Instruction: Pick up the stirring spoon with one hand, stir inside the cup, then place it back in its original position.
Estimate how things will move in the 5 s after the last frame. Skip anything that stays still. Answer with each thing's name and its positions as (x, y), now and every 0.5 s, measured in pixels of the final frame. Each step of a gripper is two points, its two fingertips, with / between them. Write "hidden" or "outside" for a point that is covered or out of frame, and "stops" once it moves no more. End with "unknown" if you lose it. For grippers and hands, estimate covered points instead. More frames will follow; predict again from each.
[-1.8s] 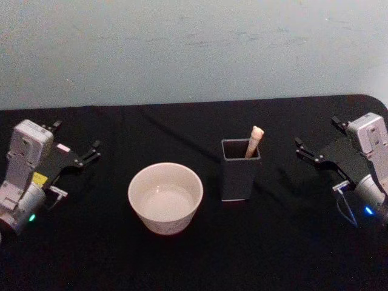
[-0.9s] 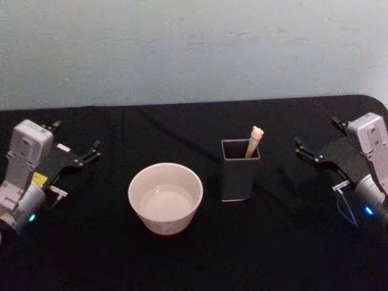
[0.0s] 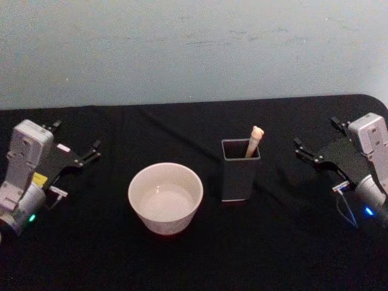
metal spoon with beige handle: (246, 161) (246, 161) (246, 161) (246, 161) (246, 161) (246, 161) (246, 161) (247, 155) (248, 129) (237, 105) (214, 120)
robot's right gripper: (299, 141)/(334, 121) (286, 146)/(319, 128) (259, 154)/(288, 136) (240, 144)/(269, 125) (237, 143)/(266, 124) (241, 139)/(261, 126) (249, 136)/(256, 131) (250, 132)/(256, 128) (253, 106)/(260, 101) (251, 75)/(258, 70) (203, 93)/(210, 88)

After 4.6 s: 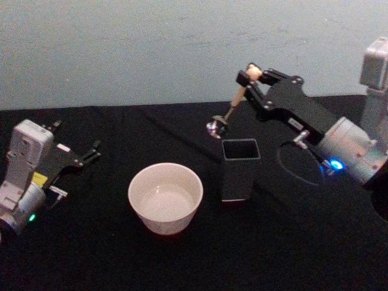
metal spoon with beige handle: (234, 101) (209, 125) (185, 149) (164, 168) (175, 164) (180, 178) (166, 186) (166, 171) (168, 181) (169, 191) (174, 189)
robot's right gripper: (244, 75)/(251, 70) (196, 100)/(203, 95) (173, 142)/(178, 135) (161, 148)/(167, 140) (172, 143)/(177, 136) (182, 156)/(187, 148) (160, 169)/(165, 160) (164, 149)/(170, 142) (182, 157)/(188, 149) (170, 175)/(175, 166) (153, 162)/(158, 154)

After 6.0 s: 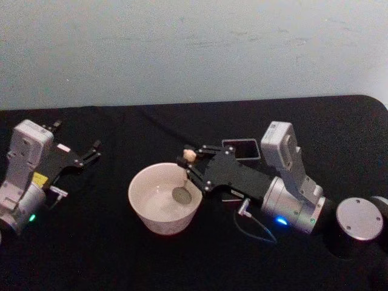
metal spoon with beige handle: (185, 178) (179, 174) (173, 169) (169, 169) (171, 181) (172, 193) (156, 181) (167, 167) (171, 158) (192, 120) (229, 101)
robot's right gripper: (181, 159)/(186, 151) (159, 175)/(164, 167) (157, 152)/(162, 145) (165, 146)/(171, 139) (179, 152)/(185, 145) (166, 178)/(171, 169) (151, 164)/(156, 156) (161, 148)/(167, 140) (166, 143)/(172, 135) (191, 96)/(198, 89) (237, 72)/(245, 65)

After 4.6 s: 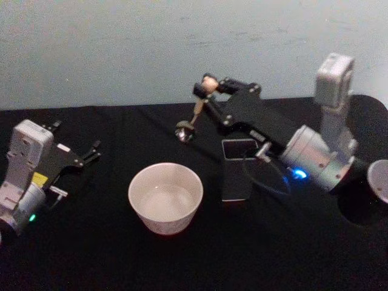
metal spoon with beige handle: (196, 110) (238, 99) (249, 114) (246, 132) (244, 150) (244, 155) (244, 157) (244, 159) (246, 158) stops
robot's right gripper: (201, 85)/(208, 78) (244, 74)/(251, 68) (255, 92)/(262, 86) (249, 107)/(256, 103) (248, 125)/(255, 121) (246, 132)/(253, 129) (244, 135)/(252, 132) (245, 135)/(252, 132) (236, 137)/(258, 127) (232, 140)/(263, 126) (235, 132)/(267, 118)

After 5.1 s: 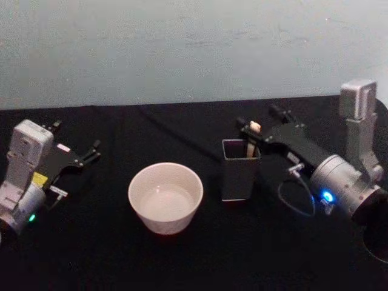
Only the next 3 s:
robot's right gripper: (240, 122)/(272, 109) (272, 110)/(308, 100) (265, 143)/(299, 132) stops

